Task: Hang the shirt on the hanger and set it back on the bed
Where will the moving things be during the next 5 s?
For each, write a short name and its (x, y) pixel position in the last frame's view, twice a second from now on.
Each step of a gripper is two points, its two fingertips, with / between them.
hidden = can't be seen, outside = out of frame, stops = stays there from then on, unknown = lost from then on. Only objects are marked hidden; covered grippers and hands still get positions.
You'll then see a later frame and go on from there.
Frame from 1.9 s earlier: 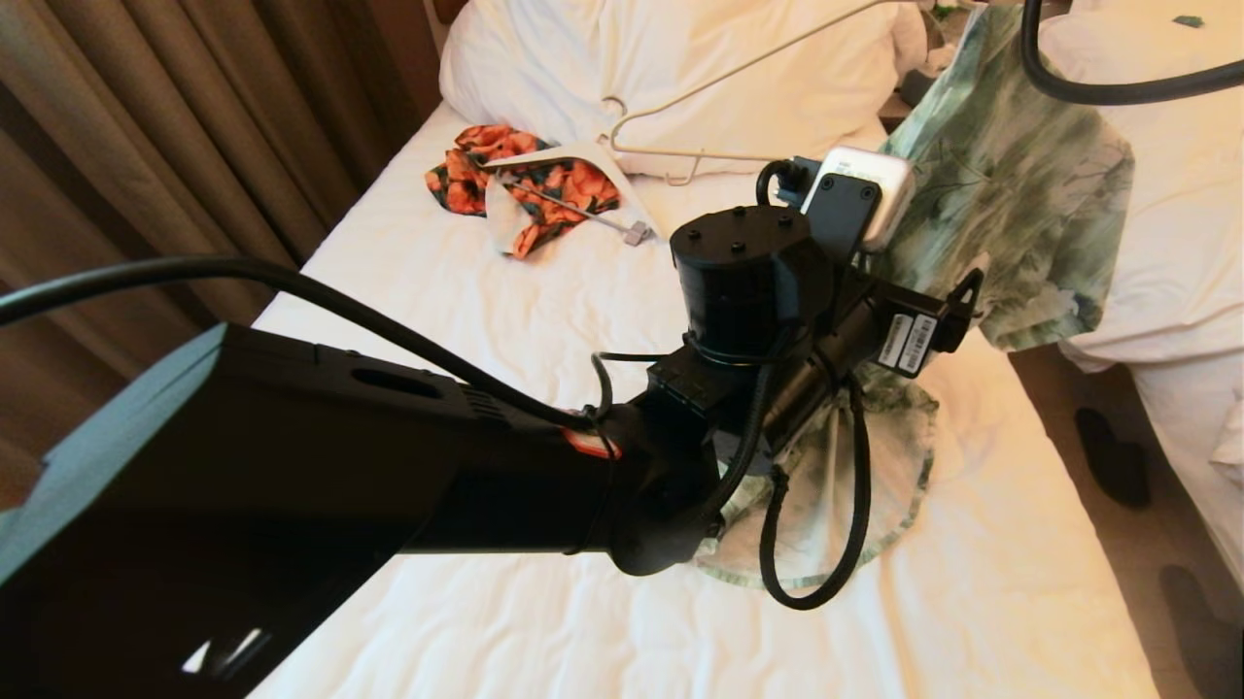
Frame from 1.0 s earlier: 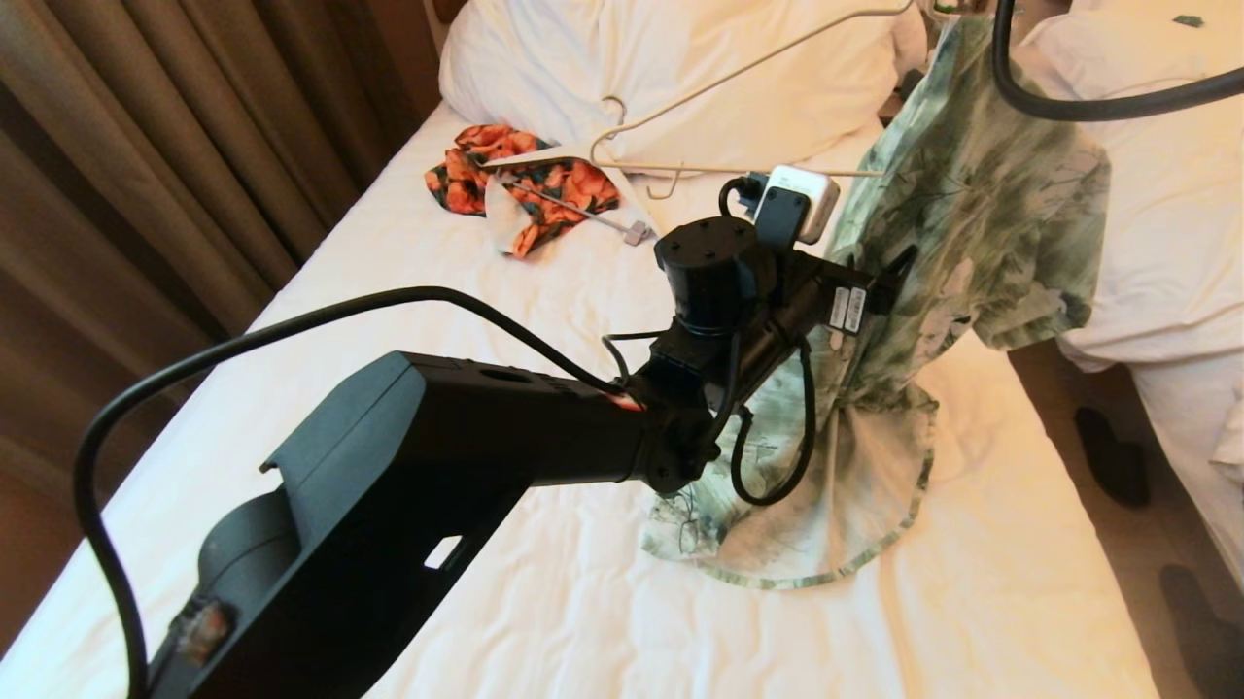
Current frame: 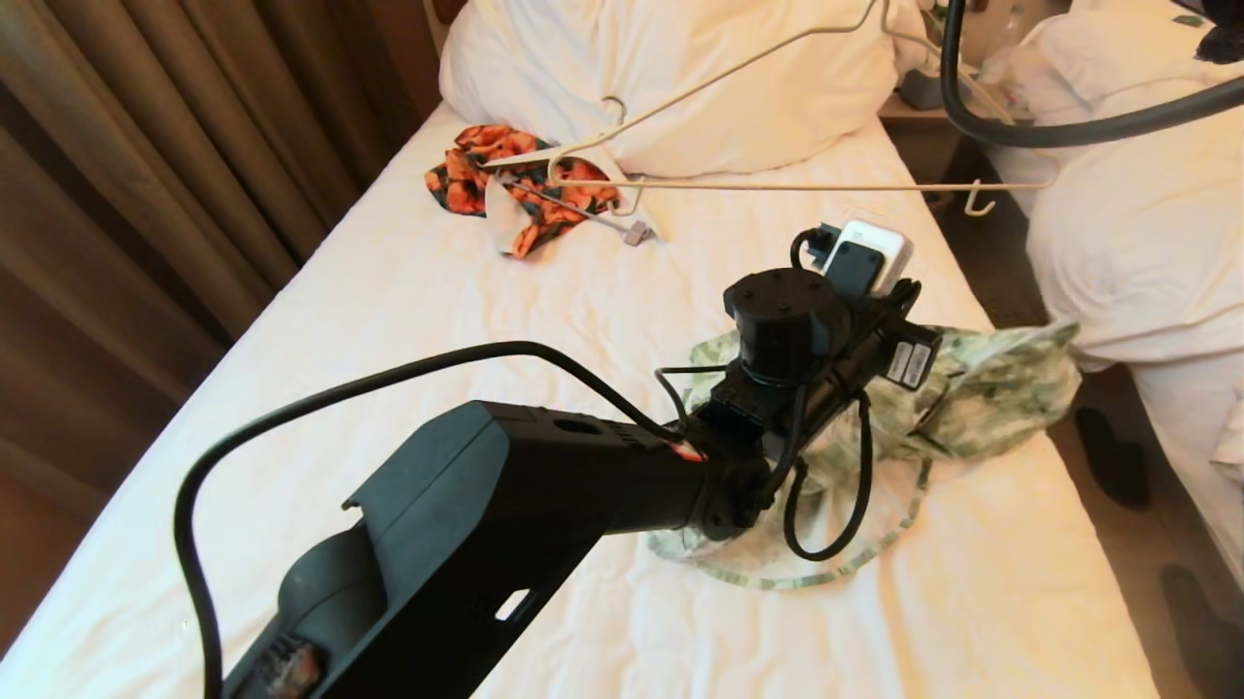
thin beige wire hanger: (820, 115) (855, 117) (889, 120) (905, 134) (883, 165) (860, 200) (834, 258) (837, 298) (832, 316) (825, 329) (824, 330)
robot's left gripper: (909, 285)/(911, 285) (851, 326)/(854, 327) (787, 343)/(816, 356) (682, 357)/(683, 358) (471, 286)/(473, 286) (273, 315)/(276, 315) (185, 353)/(188, 353) (112, 396)/(114, 395) (20, 474)/(22, 474) outside outside
robot's right gripper: outside outside outside outside outside (933, 14)/(937, 14) (884, 113)/(887, 113) (876, 167)/(879, 167) (853, 213)/(860, 211) (834, 230)/(888, 217) (892, 229)/(893, 229)

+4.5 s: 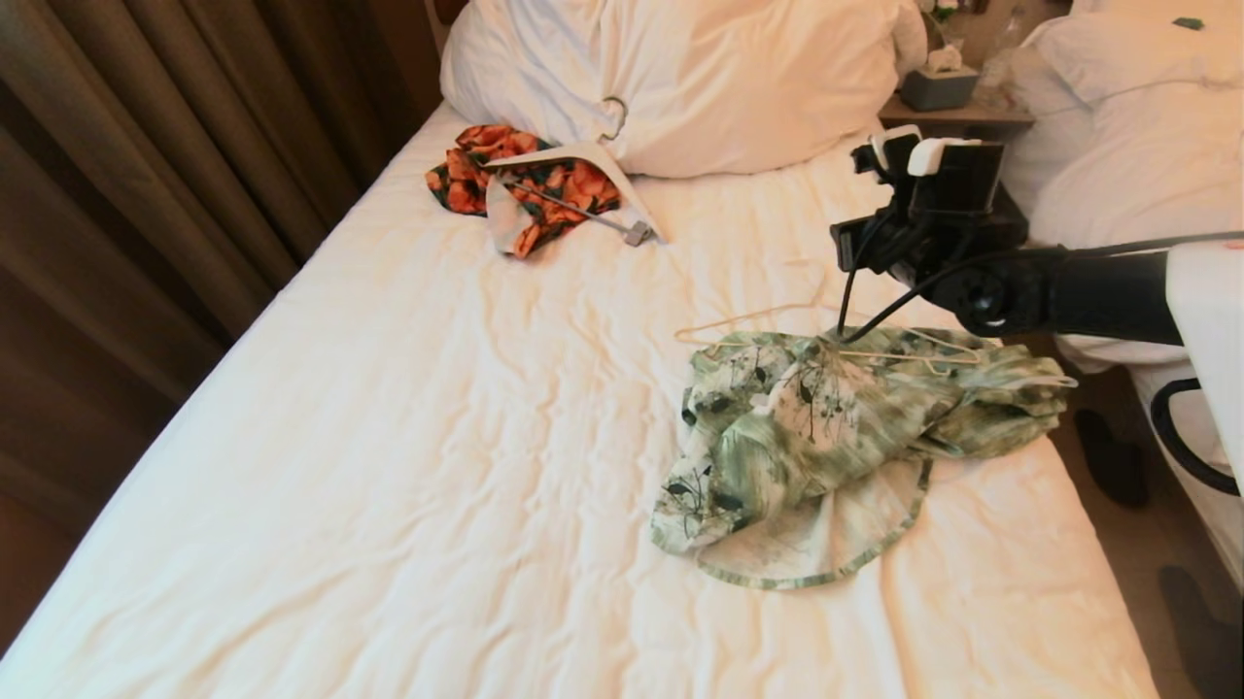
robot's right gripper: (835, 227)/(892, 215) (895, 231)/(897, 231) (987, 226)/(989, 226) (1187, 200)/(1190, 200) outside outside outside outside outside outside outside

